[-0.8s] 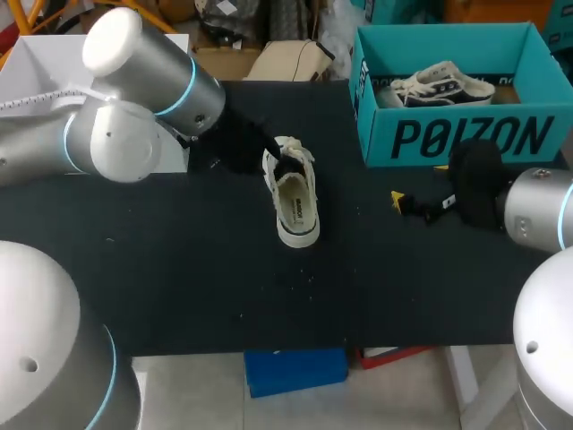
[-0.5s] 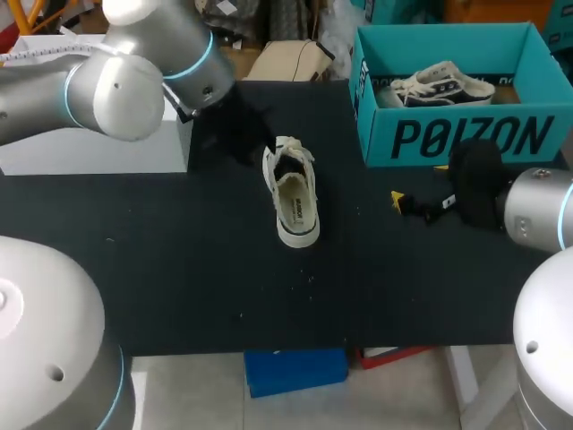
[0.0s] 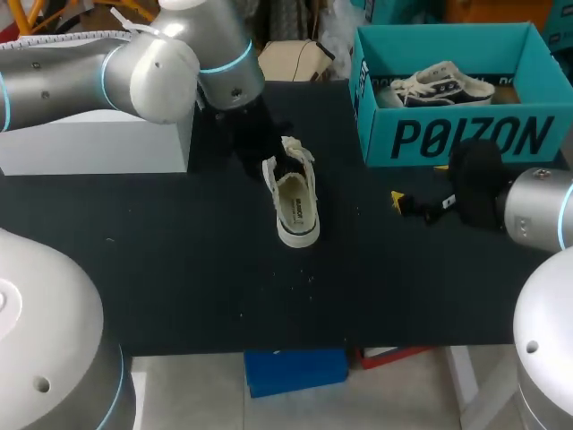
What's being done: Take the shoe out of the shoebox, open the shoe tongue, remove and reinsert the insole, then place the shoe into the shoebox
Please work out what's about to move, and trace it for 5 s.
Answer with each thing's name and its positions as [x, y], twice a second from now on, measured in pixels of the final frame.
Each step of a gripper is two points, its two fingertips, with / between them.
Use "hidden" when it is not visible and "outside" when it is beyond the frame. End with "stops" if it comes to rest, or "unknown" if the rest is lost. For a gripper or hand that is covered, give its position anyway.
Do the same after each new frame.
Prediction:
black and white canvas sneaker: [292, 191] [292, 191] [294, 185] [295, 179] [290, 140] [244, 97] [156, 83] [95, 73] [80, 82] [88, 99] [89, 120]
robot's left gripper: [283, 173]/[266, 179] [281, 189]/[264, 195] [281, 191]/[266, 196] [279, 185]/[278, 185] [273, 136]/[272, 136] [223, 93]/[222, 94] [137, 88]/[136, 89] [74, 83]/[74, 84] [71, 88]/[70, 89] [84, 111]/[84, 112] [88, 111]/[84, 123]

